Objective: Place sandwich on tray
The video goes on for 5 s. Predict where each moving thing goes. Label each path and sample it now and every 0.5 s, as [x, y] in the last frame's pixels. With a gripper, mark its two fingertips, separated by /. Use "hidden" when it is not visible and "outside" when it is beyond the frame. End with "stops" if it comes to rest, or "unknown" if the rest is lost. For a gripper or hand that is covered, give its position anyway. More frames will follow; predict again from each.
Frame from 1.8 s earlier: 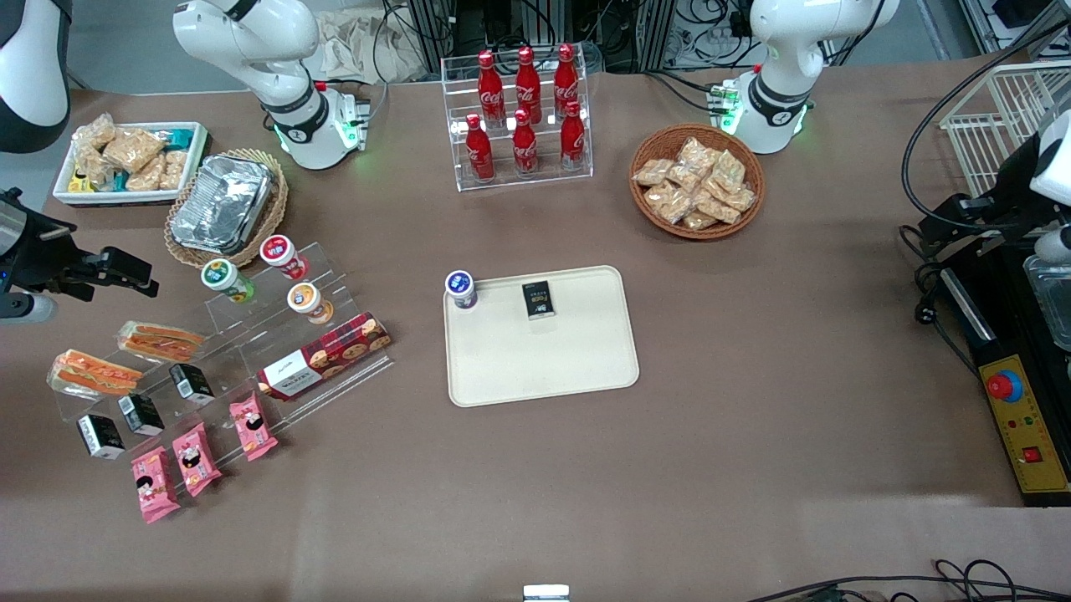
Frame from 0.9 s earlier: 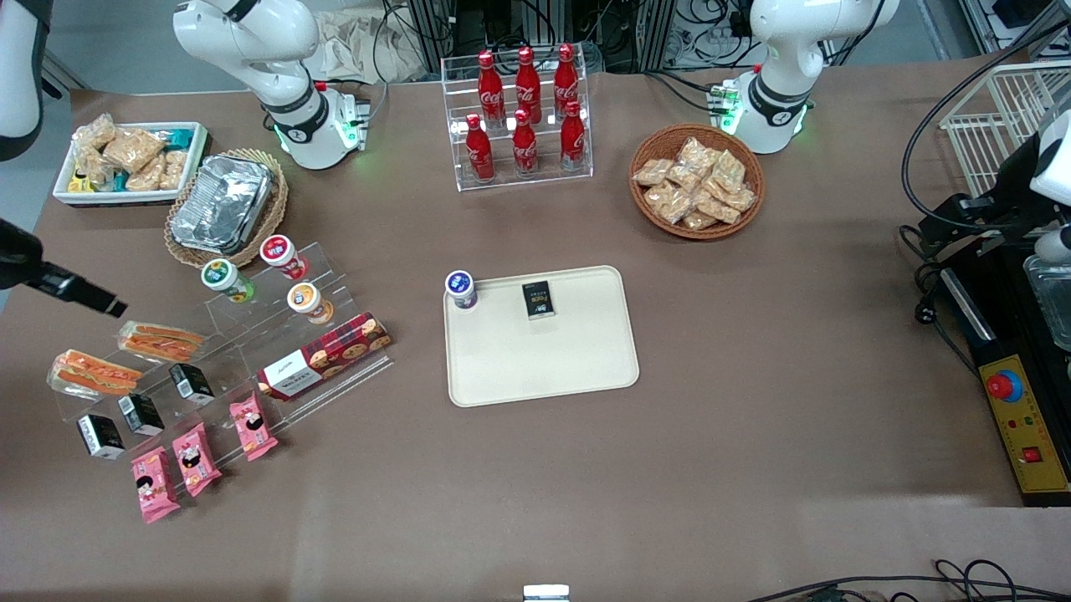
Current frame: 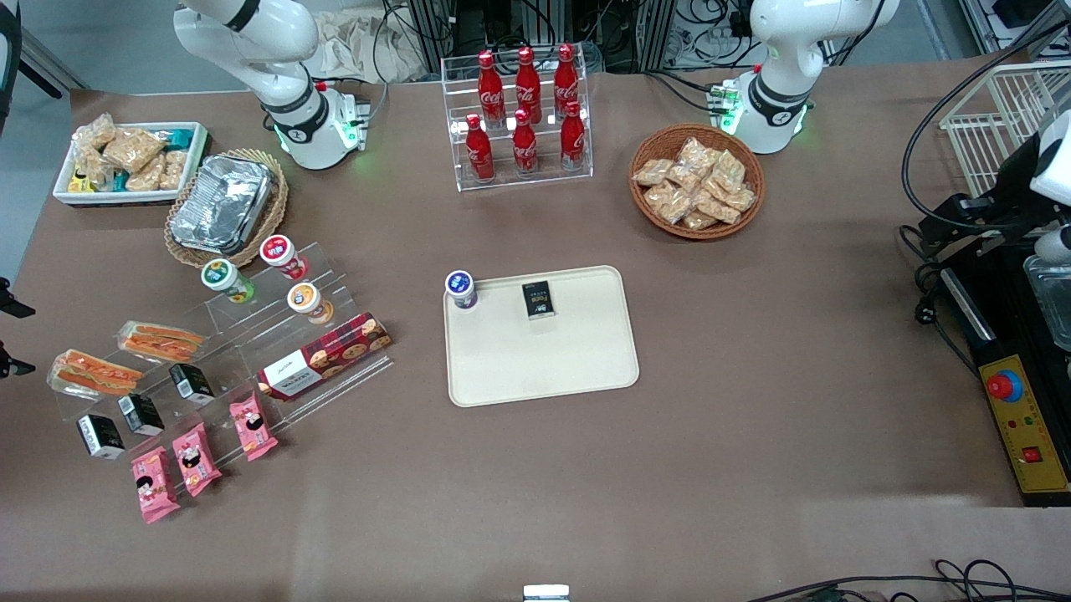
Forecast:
wrapped sandwich: [94, 375] [94, 375] [94, 375] [91, 380] [86, 388] [99, 390] [136, 384] [251, 366] [365, 350] [452, 361] [508, 370]
gripper: [30, 317]/[29, 369] [51, 331]/[31, 384] [64, 349]/[33, 399] [85, 357]/[56, 404] [93, 374]/[78, 399] [55, 396]/[48, 409] [111, 390]/[109, 402] [241, 373]/[244, 384] [368, 345]/[376, 352] [462, 343]/[472, 346] [512, 346]/[523, 345]

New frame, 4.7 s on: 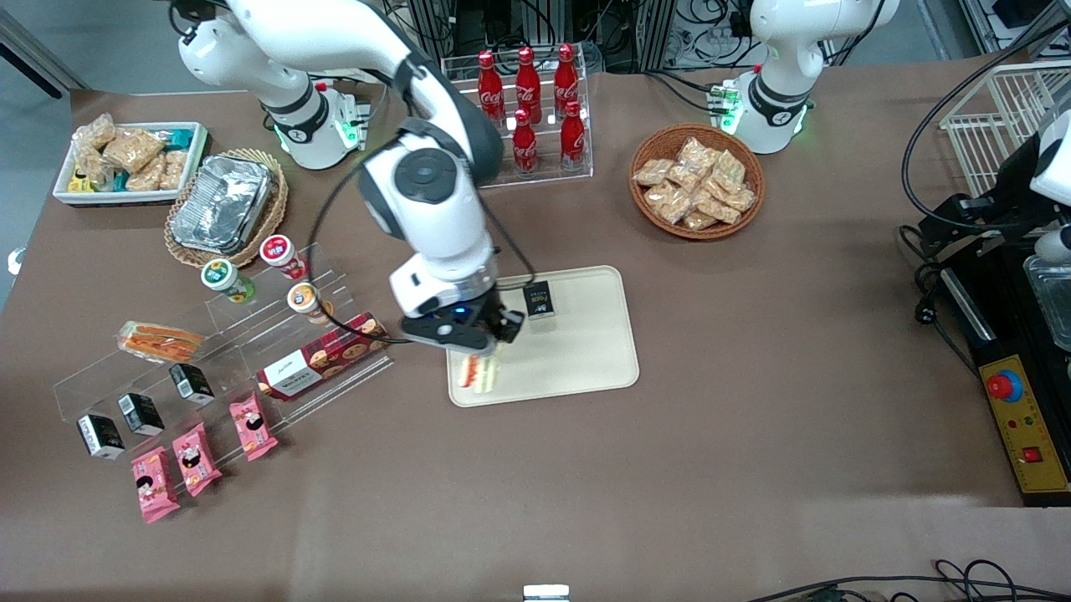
wrapped sandwich: [479, 366] [520, 372] [544, 382] [542, 371] [535, 373] stops
gripper: [486, 343]/[497, 346] [512, 351]/[522, 349] [528, 372]/[535, 366] [534, 371]/[538, 363] [529, 376]/[532, 365] [528, 388]/[537, 352] [534, 391]/[545, 353] [527, 370]/[544, 327] [447, 364]/[485, 324] [299, 368]/[359, 343] [118, 341]/[180, 333]

